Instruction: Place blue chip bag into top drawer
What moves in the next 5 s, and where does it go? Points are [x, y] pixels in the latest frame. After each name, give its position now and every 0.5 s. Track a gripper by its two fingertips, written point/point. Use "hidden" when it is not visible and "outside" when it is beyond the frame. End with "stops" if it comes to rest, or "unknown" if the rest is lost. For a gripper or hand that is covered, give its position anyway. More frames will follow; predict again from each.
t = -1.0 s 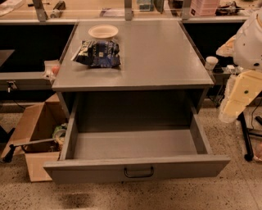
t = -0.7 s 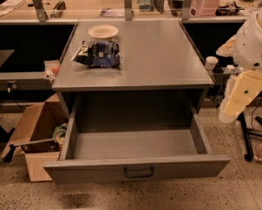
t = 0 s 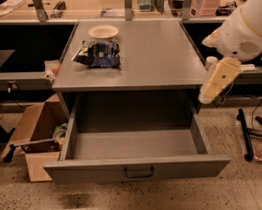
blue chip bag: [98, 54] [98, 54] [98, 54] [98, 54] [98, 54] [98, 54] [98, 54] [98, 54] [97, 54] [105, 47] [115, 32]
cream robot gripper: [204, 101]/[203, 42] [169, 84]/[177, 40] [150, 75]/[161, 37] [139, 70]/[152, 33] [128, 65]/[142, 29] [115, 60]/[132, 28] [106, 58]/[123, 29] [103, 60]/[116, 37] [103, 60]/[109, 50] [114, 48]/[118, 41] [126, 35]/[130, 30]

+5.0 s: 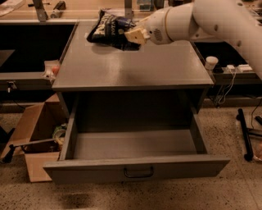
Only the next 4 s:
blue chip bag: [115, 32] [122, 47] [120, 58] [107, 88] [101, 101] [96, 110] [87, 129] [85, 132] [84, 133]
cream robot gripper: [126, 35]/[130, 30] [134, 50]/[138, 44] [131, 60]/[135, 53] [119, 90]/[124, 81] [113, 102]/[118, 94] [108, 112]/[113, 104] [98, 131]/[103, 126] [95, 133]/[99, 128] [94, 133]/[98, 128]

